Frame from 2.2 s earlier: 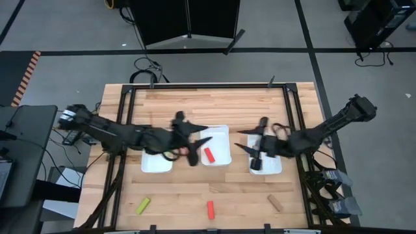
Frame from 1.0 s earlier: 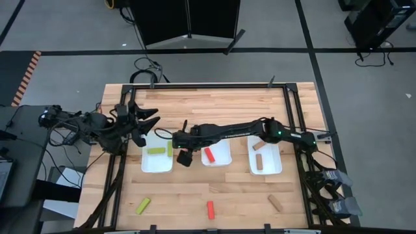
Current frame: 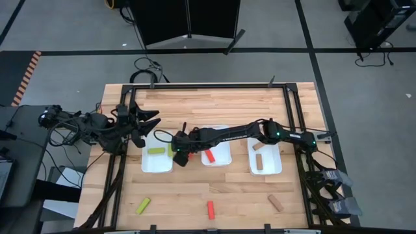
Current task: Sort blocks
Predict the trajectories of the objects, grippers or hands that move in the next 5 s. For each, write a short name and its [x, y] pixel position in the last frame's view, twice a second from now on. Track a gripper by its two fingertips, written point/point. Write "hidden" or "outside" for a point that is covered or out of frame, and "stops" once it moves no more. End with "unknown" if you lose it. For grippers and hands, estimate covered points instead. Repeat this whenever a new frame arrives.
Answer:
robot's right gripper: [180, 152]/[186, 142] [181, 159]/[179, 145] [185, 155]/[184, 140] [186, 159]/[185, 145] [185, 160]/[183, 146] [186, 165]/[184, 149] [184, 162]/[184, 146] [176, 155]/[186, 143] [178, 157]/[189, 147] stops

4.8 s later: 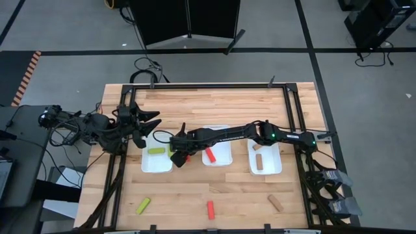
red block: [211, 155] [211, 155] [212, 153] [213, 151] [213, 150] [214, 146] stops
white plastic tray: [217, 145] [217, 145] [218, 143] [220, 141] [220, 140] [222, 136] stops
robot's right gripper: [180, 155]/[187, 149] [182, 158]/[185, 152] [192, 162]/[189, 156] [189, 161]/[182, 157] [187, 162]/[179, 157] [191, 159]/[183, 154] [189, 160]/[181, 156] [187, 160]/[183, 158] [188, 161]/[185, 159] [185, 158]/[183, 156] [182, 147]/[179, 145]

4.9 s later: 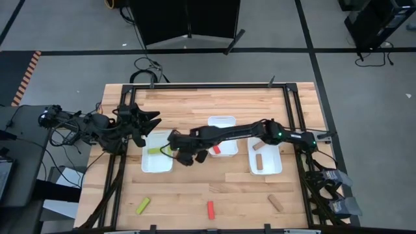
robot's left gripper: [160, 113]/[161, 119] [161, 113]/[163, 120] [170, 120]/[173, 127] [173, 130]/[176, 136] [196, 156]/[195, 166] [210, 193]/[203, 200] [214, 208]/[205, 212] [217, 207]/[206, 212] [213, 206]/[209, 208] [226, 184]/[222, 188] [224, 136]/[223, 140]
robot's right gripper: [181, 149]/[179, 148] [204, 134]/[202, 132] [218, 137]/[216, 132] [225, 126]/[224, 116] [241, 121]/[242, 111] [245, 132]/[245, 121] stops

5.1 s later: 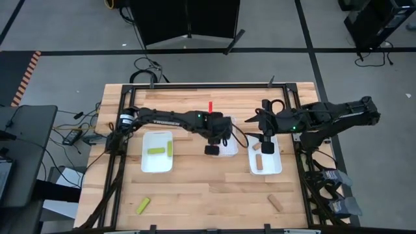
robot's left gripper: [221, 134]/[220, 138] [219, 126]/[219, 140] [209, 127]/[209, 141] [183, 129]/[184, 143] [183, 139]/[184, 153] [186, 158]/[187, 170] [182, 157]/[182, 171] [183, 159]/[183, 172] [181, 162]/[181, 174] [166, 178]/[167, 189] [180, 183]/[179, 195]
robot's right gripper: [245, 134]/[245, 123] [247, 139]/[248, 128] [246, 157]/[246, 145] [213, 181]/[212, 169] [227, 182]/[227, 171] [247, 189]/[248, 178] [226, 187]/[225, 176] [240, 187]/[241, 176] [239, 186]/[240, 175] [227, 189]/[227, 177] [245, 192]/[245, 181]

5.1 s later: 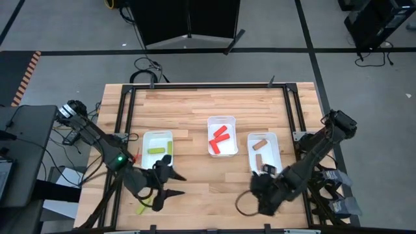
tan wooden block: hidden hidden hidden hidden [253, 193] [259, 149] stops
green block: [142, 205] [142, 205] [142, 205] [142, 205] [142, 205] [142, 205] [142, 205] [142, 205] [149, 200] [155, 194] [155, 167]
robot's left gripper: [186, 181]/[184, 194] [194, 172]/[192, 187] [194, 172]/[192, 187] [196, 169]/[194, 184] [193, 170]/[192, 183] [175, 172]/[177, 182] [161, 190]/[163, 200] [143, 199]/[148, 207] [142, 199]/[147, 207] [151, 200]/[153, 204] [158, 154]/[161, 158]
robot's right gripper: [255, 197]/[256, 186] [276, 207]/[280, 198] [272, 204]/[277, 195] [271, 200]/[274, 196] [250, 196]/[251, 191] [257, 150]/[260, 146] [256, 153]/[264, 142] [254, 151]/[262, 141] [254, 151]/[261, 142] [254, 151]/[261, 142] [252, 152]/[258, 143]

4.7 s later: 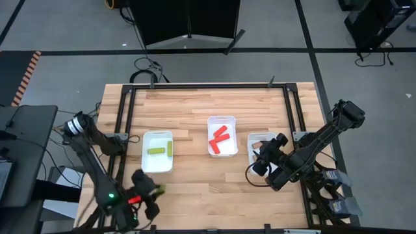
green block: [158, 192] [153, 151] [155, 161] stops
robot's left gripper: [163, 188]/[165, 192] [154, 146]/[159, 151] [170, 153]/[174, 161] [192, 151]/[192, 151] [168, 137]/[168, 137] [170, 136]/[170, 136] [168, 136]/[168, 136] [163, 132]/[163, 132] stops
robot's right gripper: [253, 151]/[261, 142] [251, 153]/[258, 144] [242, 158]/[245, 150] [223, 155]/[223, 155] [256, 140]/[256, 140] [262, 141]/[262, 141] [265, 141]/[265, 141] [260, 141]/[260, 141] stops

